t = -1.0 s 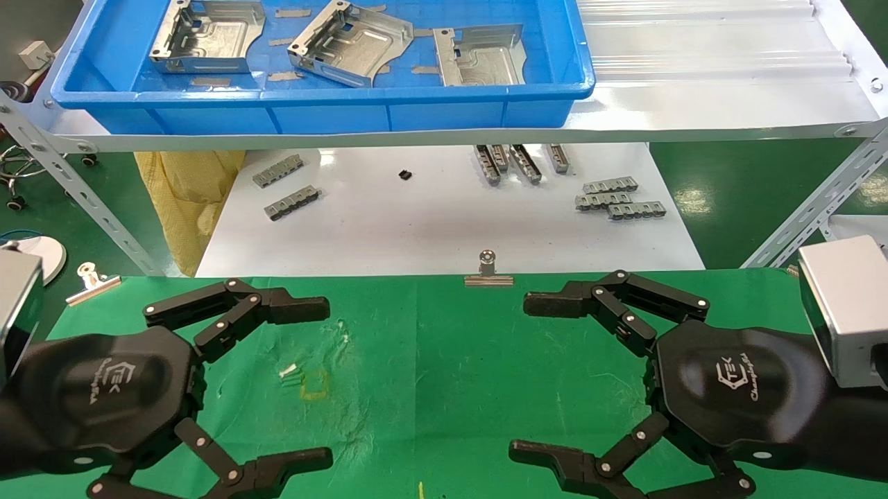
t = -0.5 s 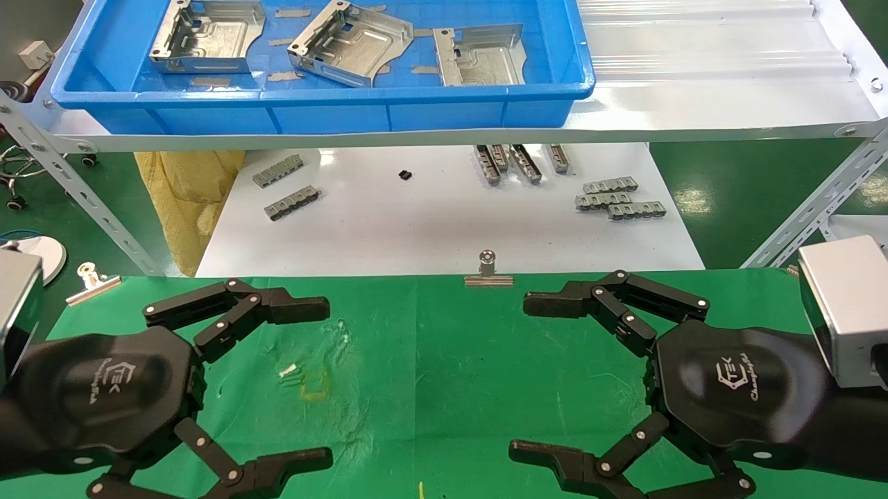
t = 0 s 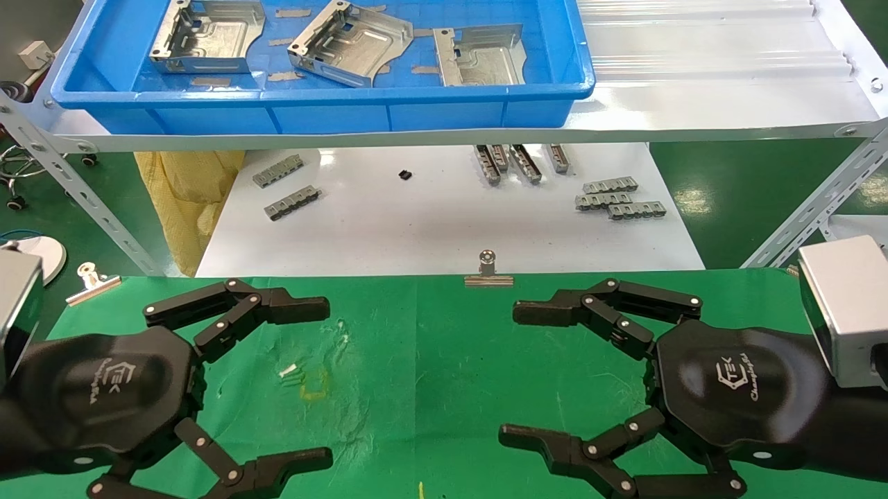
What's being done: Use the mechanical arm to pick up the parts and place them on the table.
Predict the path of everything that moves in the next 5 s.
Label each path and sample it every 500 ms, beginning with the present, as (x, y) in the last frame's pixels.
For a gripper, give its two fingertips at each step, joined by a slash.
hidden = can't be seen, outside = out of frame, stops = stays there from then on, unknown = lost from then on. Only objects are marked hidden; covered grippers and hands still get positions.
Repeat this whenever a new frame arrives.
silver metal bracket: (351, 43) (351, 43) (351, 43) (351, 43) (351, 43) (351, 43) (351, 43) (351, 43) (353, 21) (351, 36) (336, 201)
robot's left gripper: (326, 442)/(325, 321) (326, 442)/(325, 321) (326, 442)/(325, 321) (327, 375)/(319, 265) (356, 68)/(317, 3) outside (349, 25)/outside (349, 32)/(311, 9) (342, 14)/(324, 3) outside (371, 47)/(367, 35)
robot's right gripper: (560, 423)/(561, 322) (547, 398)/(549, 338) (542, 375)/(543, 357) (542, 369)/(542, 363) (542, 369)/(542, 363) (542, 369)/(542, 363) (542, 378)/(543, 354) (549, 403)/(551, 335) (561, 425)/(562, 321) (565, 431)/(566, 317) (566, 431)/(566, 317)

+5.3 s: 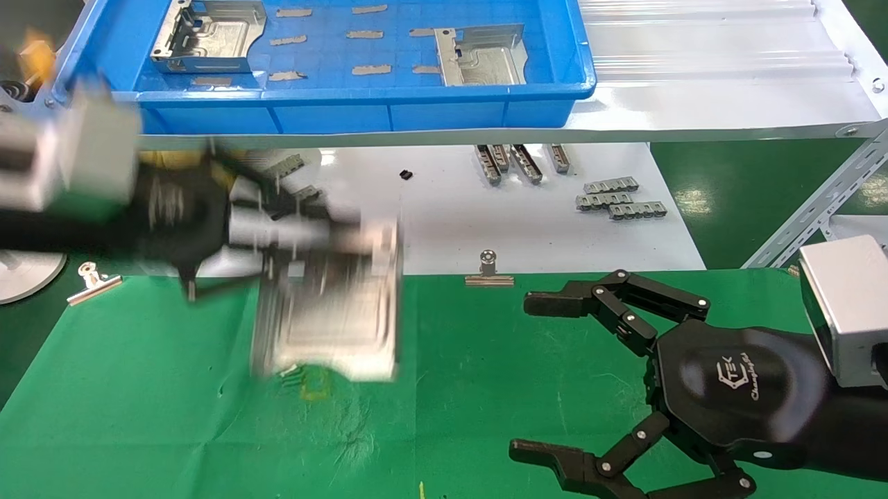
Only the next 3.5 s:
silver metal bracket: (327, 301) (311, 369) (311, 376) (317, 371) stops
robot's left gripper: (343, 190)/(342, 178) (324, 315)/(325, 305) (326, 342)/(327, 333) (338, 344)/(337, 325) (341, 362)/(337, 321) (344, 361)/(335, 300) (345, 356)/(332, 285) (339, 366)/(327, 283)

